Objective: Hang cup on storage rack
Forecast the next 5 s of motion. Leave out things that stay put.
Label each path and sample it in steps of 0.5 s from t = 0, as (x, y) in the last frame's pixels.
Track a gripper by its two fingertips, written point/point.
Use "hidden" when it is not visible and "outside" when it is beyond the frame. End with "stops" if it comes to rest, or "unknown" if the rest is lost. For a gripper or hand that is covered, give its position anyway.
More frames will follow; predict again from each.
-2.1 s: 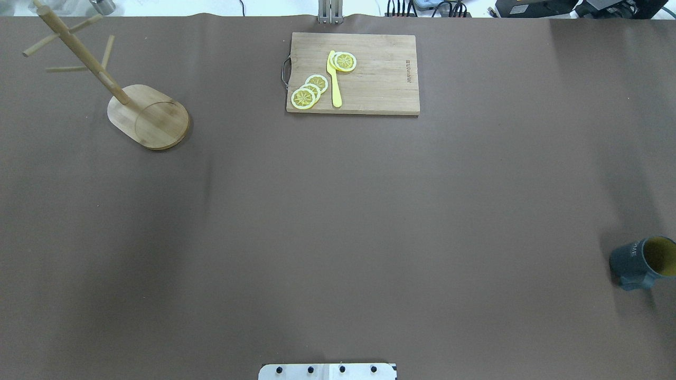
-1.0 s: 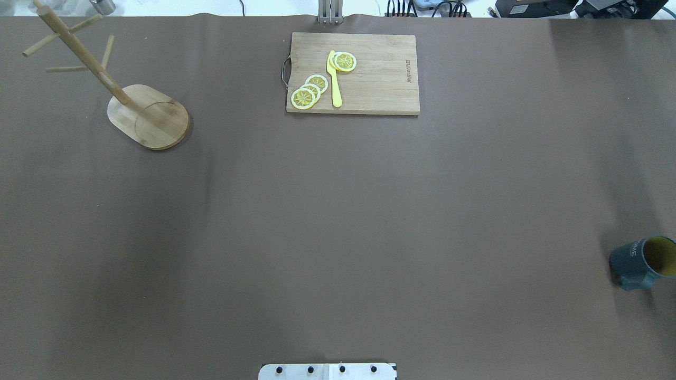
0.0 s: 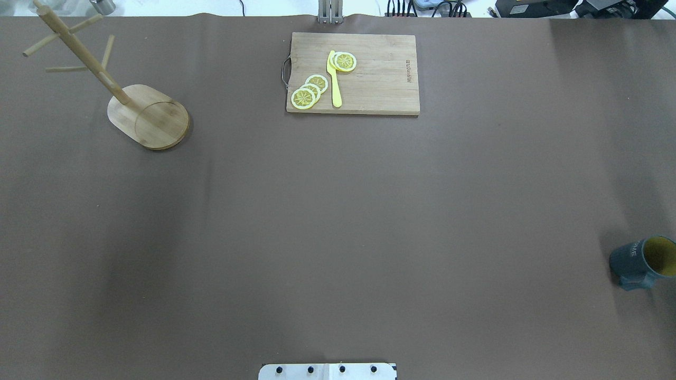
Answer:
blue mug with yellow interior: (643, 263) (643, 263) (643, 263) (643, 263) (643, 263) (643, 263) (640, 255) (620, 225) (567, 174) (490, 140) (408, 157)
robot's right gripper: outside outside (672, 216)/outside (660, 250)/outside (658, 257)/outside (659, 256)/outside (663, 249)/(664, 249) (650, 223)/(651, 223) (591, 166)/(593, 166) (510, 140)/(511, 141) (422, 159)/(423, 160)

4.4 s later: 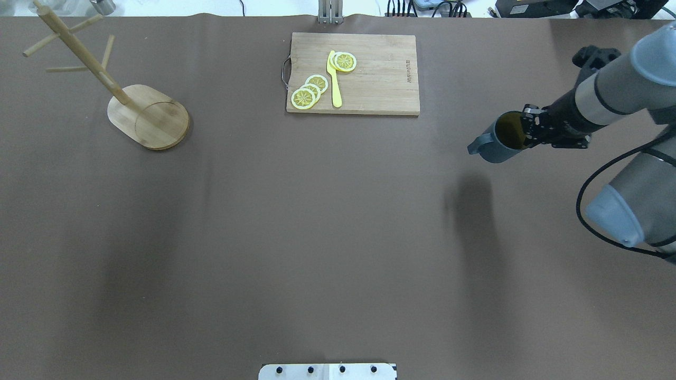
blue mug with yellow interior: (502, 137) (420, 154) (352, 174) (325, 194) stops
robot's left gripper: outside outside outside outside outside outside outside outside (48, 115)/(77, 130) (150, 148)/(180, 163) (232, 180)/(262, 197)
robot's right gripper: (523, 140)/(525, 141) (432, 155)/(433, 157) (363, 176)/(364, 178) (334, 198)/(335, 199) (332, 200)/(334, 202) (334, 178)/(347, 194) (374, 138)/(410, 164) (457, 111)/(500, 125) (568, 92)/(616, 96) outside outside

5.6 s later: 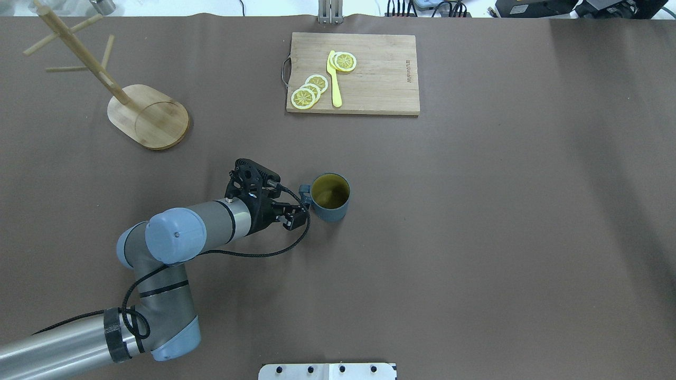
blue mug with yellow interior: (328, 197) (330, 197) (330, 197) (330, 197) (329, 197) (328, 197) (328, 197) (319, 166) (303, 127) (275, 77) (245, 40)
robot's left gripper: (280, 191)/(306, 206) (291, 193)/(310, 203) (297, 194)/(307, 200) (298, 194)/(309, 199) (299, 192)/(309, 197) (302, 192)/(309, 196) (306, 192)/(307, 192) (304, 173)/(305, 174) (283, 135)/(284, 135) (262, 100)/(263, 99) (249, 73)/(249, 71)

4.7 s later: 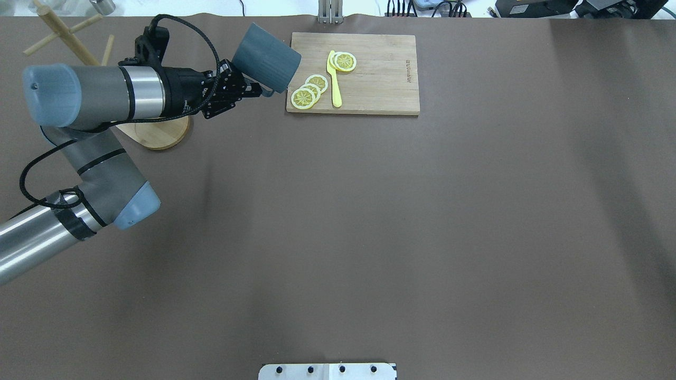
blue mug with yellow interior: (266, 59) (229, 26) (182, 9) (144, 3) (122, 4) (112, 11) (107, 17) (104, 22) (103, 25) (102, 28) (102, 31)
robot's left gripper: (258, 89)/(259, 88) (238, 61)/(238, 59) (207, 36)/(206, 34) (168, 17)/(166, 15) (152, 25)/(150, 23) (143, 35)/(141, 33) (137, 41)/(136, 39) (135, 49)/(133, 47) (134, 55)/(133, 53) (132, 57)/(130, 55) (138, 66)/(121, 47)

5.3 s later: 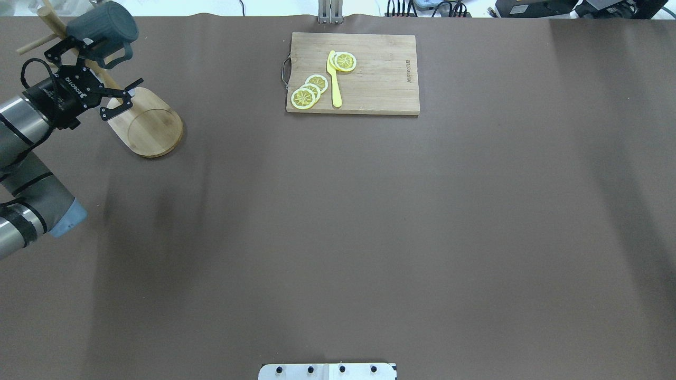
robot's left gripper: (141, 75)/(112, 41) (146, 69)/(110, 27) (154, 59)/(114, 11) (177, 84)/(146, 42) (162, 102)/(150, 79) (151, 106)/(162, 104) (131, 107)/(154, 122) (92, 87)/(126, 113) (17, 67)/(57, 102) outside outside

